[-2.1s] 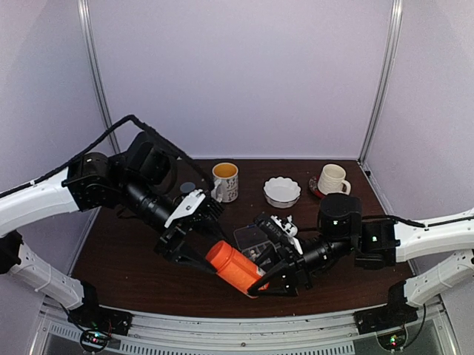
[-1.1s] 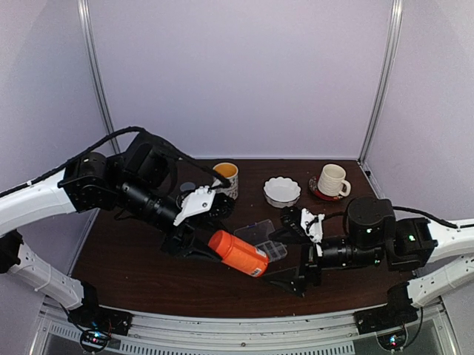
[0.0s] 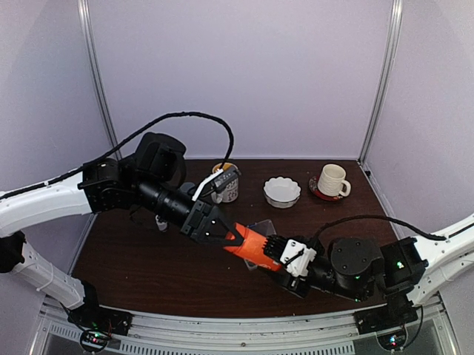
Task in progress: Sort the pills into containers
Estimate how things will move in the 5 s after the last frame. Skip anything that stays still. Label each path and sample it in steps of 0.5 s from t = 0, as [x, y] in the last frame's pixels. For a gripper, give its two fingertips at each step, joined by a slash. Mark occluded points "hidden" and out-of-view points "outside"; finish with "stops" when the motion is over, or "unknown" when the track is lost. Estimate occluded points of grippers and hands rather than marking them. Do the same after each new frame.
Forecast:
orange pill bottle: [252, 247] [249, 251] [247, 252] [184, 236] [137, 235] [127, 231] [132, 228] stops
robot's left gripper: [236, 238]/[241, 242] [231, 241]/[235, 249] [228, 234]/[227, 254] [185, 223]/[194, 237] [123, 231]/[138, 235] [116, 225]/[131, 227] [115, 211]/[136, 213] [138, 199]/[154, 203] [152, 208]/[165, 212] [156, 215]/[167, 219] [157, 218]/[165, 221]
robot's right gripper: [260, 265]/[271, 244] [257, 271]/[263, 253] [250, 279]/[254, 259] [268, 258]/[287, 227] [283, 242]/[312, 227] [298, 228]/[326, 217] [299, 231]/[326, 218] [301, 230]/[327, 217] [305, 235]/[330, 223] [303, 238]/[328, 226] [301, 238]/[326, 226]

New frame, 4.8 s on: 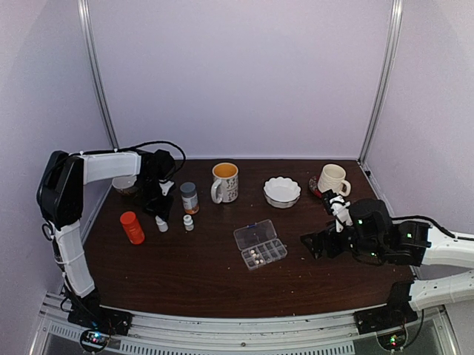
white pill bottle with orange label: [161, 223] [171, 212] [225, 208] [252, 203] [255, 201] [257, 201] [256, 204] [249, 208] [244, 213] [248, 215] [252, 220]
white bottle cap: [160, 217] [168, 207] [215, 203] [238, 198] [242, 196] [243, 197] [242, 199] [236, 204] [231, 209] [235, 211] [239, 217]
robot's left gripper: [157, 218]/[166, 221] [169, 207]/[176, 210] [224, 194]/[228, 197] [245, 194]/[247, 197] [249, 191]/[251, 193] [252, 193]/[253, 196] [252, 193]/[253, 195] [247, 190]/[250, 197] [221, 167]/[230, 176] [213, 170]/[229, 172] [180, 183]/[189, 181]
robot's right gripper: [302, 238]/[327, 226] [294, 243]/[316, 230] [275, 227]/[282, 220] [262, 214]/[264, 214] [264, 207]/[262, 208] [267, 200]/[264, 201] [268, 202]/[263, 204] [255, 214]/[253, 214] [247, 218]/[247, 217] [254, 217]/[254, 215] [255, 224]/[256, 222]

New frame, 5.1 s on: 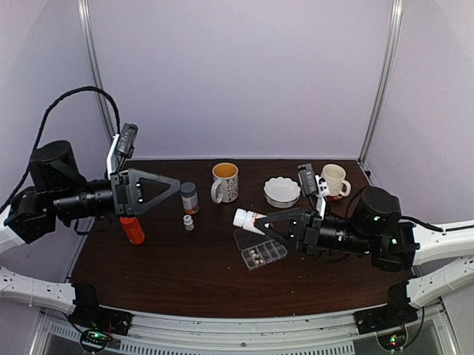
white pill bottle with orange label: [253, 221] [265, 220] [277, 216] [260, 224] [251, 228] [247, 230] [247, 231] [247, 232] [247, 238] [241, 234] [224, 248]
white bottle cap: [240, 217] [252, 216] [265, 212] [246, 221] [238, 225] [234, 226] [233, 228] [233, 229] [233, 236] [227, 230] [212, 240]
robot's left gripper: [174, 184]/[179, 183] [170, 185]/[171, 187] [221, 196]/[226, 205] [232, 201]/[230, 209] [231, 216]/[228, 223] [233, 218]/[229, 226] [234, 225]/[233, 230] [234, 228]/[233, 231] [234, 234]/[234, 234] [231, 231]/[233, 231] [215, 234]/[215, 243]
robot's right gripper: [257, 223]/[258, 221] [270, 222]/[271, 219] [287, 220]/[286, 218] [263, 234]/[263, 231] [255, 229]/[256, 226] [251, 231]/[253, 228] [250, 232]/[252, 228] [250, 233]/[252, 230] [250, 242]/[254, 232] [250, 254]/[265, 221] [250, 263]/[257, 236]

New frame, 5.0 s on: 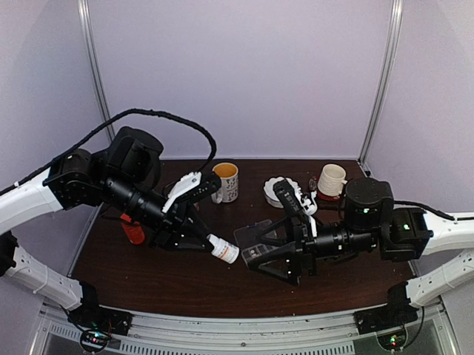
white pill bottle with orange label: [223, 249] [217, 257] [220, 256] [225, 253] [232, 246] [238, 240] [236, 239] [225, 245] [220, 246] [214, 247] [213, 248]
white bottle cap: [211, 242] [205, 250] [209, 249] [214, 246] [220, 239] [225, 234] [225, 231] [215, 238] [209, 239] [203, 241] [202, 241]
robot's left gripper: [212, 238]/[212, 248] [208, 245]/[203, 257] [209, 245]/[204, 258] [218, 247]/[217, 255] [222, 232]/[225, 234] [227, 232]/[233, 230] [217, 206]/[212, 226] [200, 204]/[178, 257] [207, 223]/[182, 268] [210, 233]/[191, 264] [210, 235]/[196, 260]
robot's right gripper: [249, 267]/[254, 241] [227, 274]/[230, 255] [214, 271]/[215, 265] [225, 268]/[227, 260] [230, 249]/[236, 239] [235, 246]/[242, 236] [235, 246]/[241, 237] [222, 266]/[223, 258] [215, 268]/[215, 260] [212, 262]/[212, 255] [212, 262]/[212, 255]

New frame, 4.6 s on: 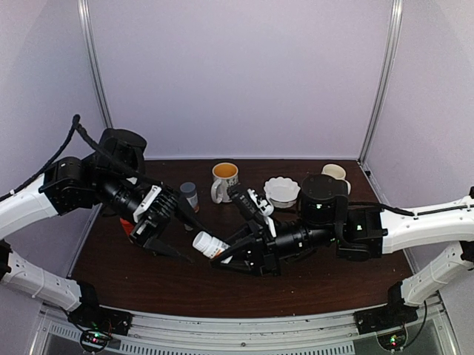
white pill bottle with orange label: [213, 248] [213, 247] [213, 247] [226, 242] [241, 235] [254, 232] [266, 228] [280, 228] [287, 236] [280, 246] [277, 249]
white bottle cap: [201, 241] [202, 240] [202, 240] [214, 233] [228, 224] [222, 217] [215, 210] [209, 210] [205, 224] [205, 234] [203, 239]
robot's left gripper: [210, 235]/[193, 263] [210, 236]/[197, 257] [208, 237]/[200, 251] [217, 229]/[212, 238] [230, 224]/[231, 226] [237, 221]/[239, 219] [230, 210]/[231, 208] [207, 219]/[211, 220] [206, 227]/[210, 229] [204, 238]/[208, 240] [201, 241]/[206, 244]
robot's right gripper: [212, 262]/[212, 255] [212, 262]/[212, 255] [212, 262]/[212, 254] [220, 251]/[224, 241] [237, 238]/[244, 228] [247, 233]/[255, 224] [259, 231]/[268, 222] [278, 236]/[287, 229] [281, 243]/[288, 238] [271, 258]/[277, 252] [272, 265]/[277, 261]

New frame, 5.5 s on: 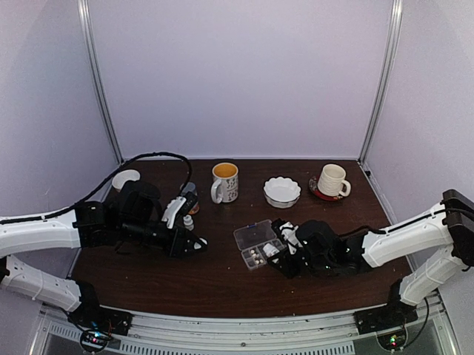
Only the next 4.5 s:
white pill bottle with orange label: [275, 253] [277, 251] [278, 249] [278, 247] [279, 246] [279, 246] [279, 242] [278, 242] [278, 242] [278, 247]
robot's right gripper: [270, 260]/[276, 257] [274, 257]/[280, 254] [274, 257]/[280, 254] [275, 256]/[281, 254] [276, 256]/[282, 254] [276, 256]/[282, 253] [275, 255]/[281, 252] [275, 253]/[281, 250] [276, 252]/[282, 249] [276, 256]/[282, 254]

